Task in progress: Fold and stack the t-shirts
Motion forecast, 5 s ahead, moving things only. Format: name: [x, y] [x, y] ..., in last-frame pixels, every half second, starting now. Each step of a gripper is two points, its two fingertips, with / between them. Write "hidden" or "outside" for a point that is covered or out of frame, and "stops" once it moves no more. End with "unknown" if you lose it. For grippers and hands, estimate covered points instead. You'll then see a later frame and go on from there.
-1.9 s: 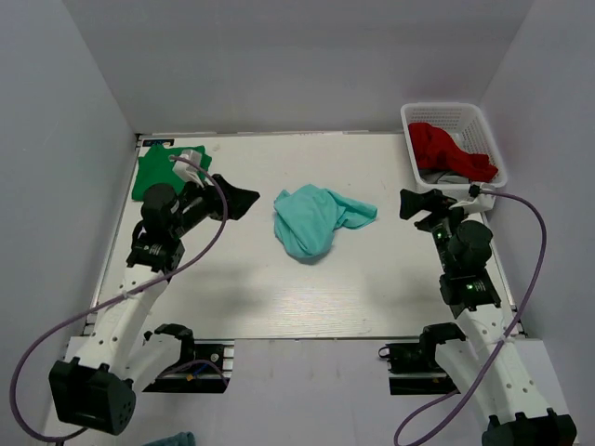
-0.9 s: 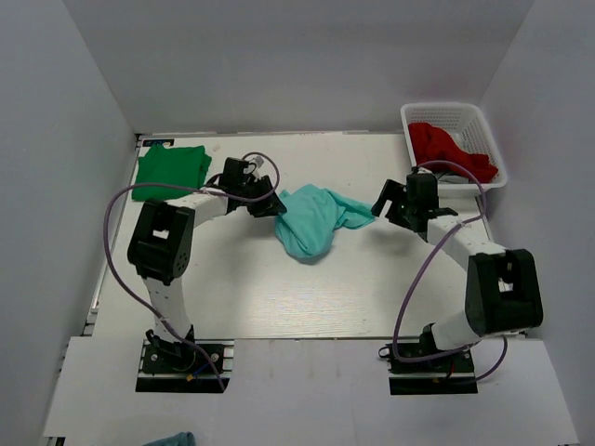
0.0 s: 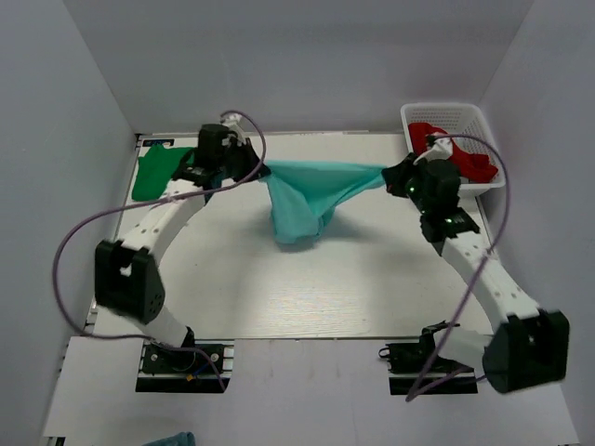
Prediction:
teal t-shirt: [314, 194] [307, 200] [316, 247] [301, 248] [293, 240] [292, 240] [303, 212] [311, 205] stops
robot's left gripper: [270, 171]/[270, 171] [221, 165]/[221, 165] [222, 143]/[222, 143] [247, 204]/[273, 198] [234, 227]/[260, 219] [233, 256]/[257, 247] [250, 218]/[275, 210] [217, 248]/[243, 235] [212, 298]/[230, 283] [219, 277]/[220, 276] [221, 273]/[221, 273]
robot's right gripper: [385, 170]/[385, 170] [436, 159]/[436, 159] [436, 132]/[436, 132] [382, 191]/[395, 194] [355, 208]/[380, 213] [330, 246]/[354, 250] [343, 211]/[365, 221] [356, 203]/[381, 211] [356, 260]/[381, 267] [351, 271]/[375, 277] [341, 272]/[363, 276]

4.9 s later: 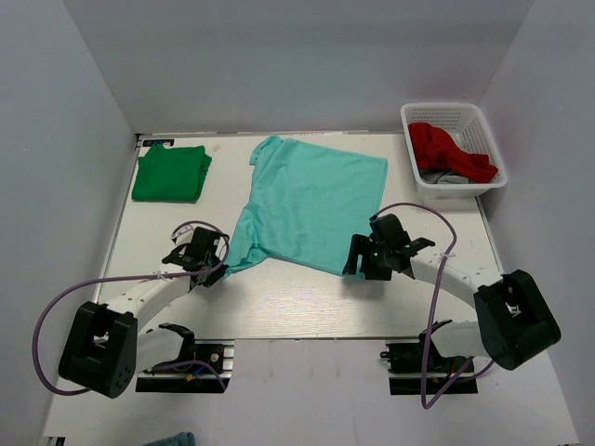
teal t-shirt: [311, 205] [312, 199] [311, 193] [310, 183] [295, 221] [293, 251] [300, 277] [301, 275] [299, 272] [297, 243] [295, 217]
robot's left gripper: [221, 274]/[221, 274] [222, 263]/[222, 263] [211, 193]/[211, 193] [159, 125]/[159, 125] [38, 139]/[38, 139] [187, 87]/[187, 87] [223, 170]/[248, 164] [212, 195]/[240, 185] [217, 237]/[243, 227] [225, 185]/[249, 176] [216, 191]/[243, 181]
robot's right gripper: [343, 272]/[365, 277] [354, 272]/[354, 272] [376, 197]/[376, 197] [445, 126]/[445, 126] [519, 138]/[519, 138] [429, 134]/[429, 134] [372, 186]/[389, 190] [359, 197]/[386, 204] [352, 223]/[377, 230] [348, 184]/[372, 192] [355, 182]/[381, 190]

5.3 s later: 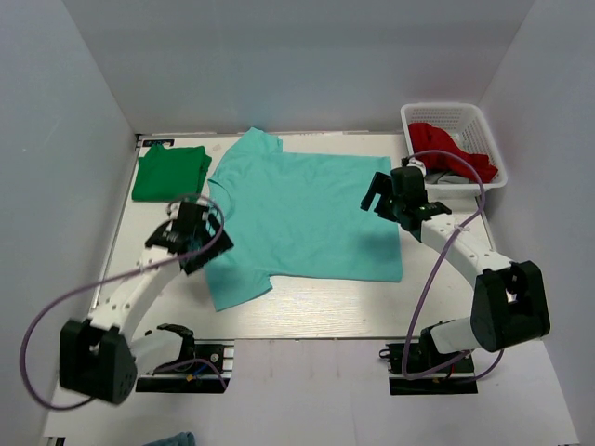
teal t-shirt: [295, 217] [295, 217] [295, 217] [295, 217] [295, 216] [297, 211] [299, 201] [298, 194] [298, 192] [296, 212] [293, 238]
robot's left gripper: [203, 264]/[229, 247] [213, 313]/[230, 297] [223, 300]/[223, 300] [223, 291]/[223, 291] [224, 286]/[224, 286] [228, 256]/[228, 256] [231, 210]/[231, 210] [231, 185]/[231, 185] [223, 177]/[246, 161] [225, 227]/[248, 212] [216, 279]/[239, 262]
robot's right gripper: [364, 201]/[389, 211] [362, 204]/[387, 215] [367, 225]/[391, 237] [378, 261]/[402, 275] [387, 272]/[397, 278] [391, 263]/[391, 263] [388, 224]/[388, 224] [387, 210]/[389, 211] [373, 197]/[396, 209] [363, 213]/[386, 225] [362, 255]/[384, 267]

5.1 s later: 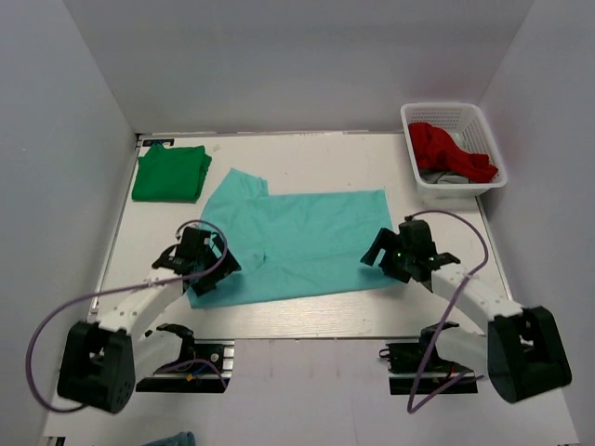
teal t-shirt: [292, 243] [292, 248] [292, 248] [292, 248] [292, 248] [292, 248] [292, 248] [294, 251] [298, 258] [297, 263] [297, 265]
robot's left gripper: [216, 285]/[239, 268] [214, 208]/[238, 191] [220, 175]/[242, 164] [220, 179]/[235, 174] [232, 174]/[232, 174] [232, 179]/[232, 179] [233, 178]/[233, 178] [226, 189]/[226, 189] [215, 219]/[215, 219] [218, 260]/[218, 260] [213, 292]/[235, 273]
robot's right gripper: [362, 259]/[385, 271] [364, 210]/[389, 221] [365, 185]/[390, 194] [368, 189]/[393, 198] [369, 190]/[392, 198] [368, 187]/[387, 194] [380, 191]/[380, 191] [383, 192]/[383, 192] [388, 198]/[388, 198] [390, 207]/[390, 207] [396, 237]/[423, 249]

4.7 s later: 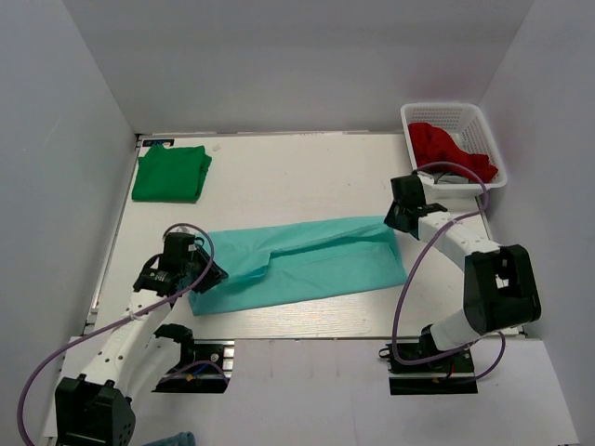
teal t-shirt: [297, 265] [297, 265] [297, 246] [295, 233] [296, 230] [295, 229] [294, 229] [294, 229] [294, 229] [292, 224] [289, 203]
robot's left gripper: [220, 279]/[226, 274] [213, 276]/[235, 256] [227, 250]/[248, 232] [273, 154]/[290, 142] [296, 155]/[312, 143] [277, 143]/[297, 131] [251, 253]/[274, 245] [257, 315]/[275, 310] [265, 315]/[270, 314] [269, 307]/[269, 307] [269, 258]/[269, 258]
robot's right gripper: [392, 220]/[397, 223] [387, 224]/[413, 236] [352, 233]/[377, 241] [303, 294]/[325, 287] [288, 321]/[303, 305] [296, 289]/[319, 277] [324, 291]/[351, 285] [328, 308]/[353, 304] [325, 306]/[345, 304] [336, 301]/[336, 301] [325, 252]/[325, 252]

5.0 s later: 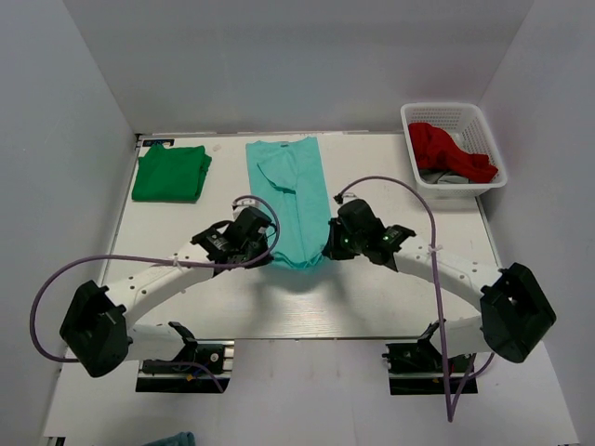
teal t-shirt: [289, 203] [290, 196] [289, 192] [287, 184] [287, 184] [287, 184] [287, 193] [297, 221] [299, 241] [295, 239] [294, 230]
robot's left gripper: [269, 258]/[269, 258] [257, 215]/[257, 215] [256, 194]/[256, 194] [243, 183]/[268, 174] [231, 204]/[257, 195] [244, 230]/[258, 225] [258, 230]/[258, 230] [265, 247]/[265, 247] [259, 256]/[259, 256] [251, 238]/[251, 238] [256, 205]/[256, 205]
robot's right gripper: [325, 251]/[325, 251] [325, 205]/[325, 205] [320, 188]/[320, 188] [307, 180]/[325, 183] [315, 202]/[337, 205] [319, 228]/[332, 231] [322, 229]/[322, 229] [339, 238]/[339, 238] [343, 255]/[343, 255] [337, 241]/[337, 241] [336, 214]/[336, 214]

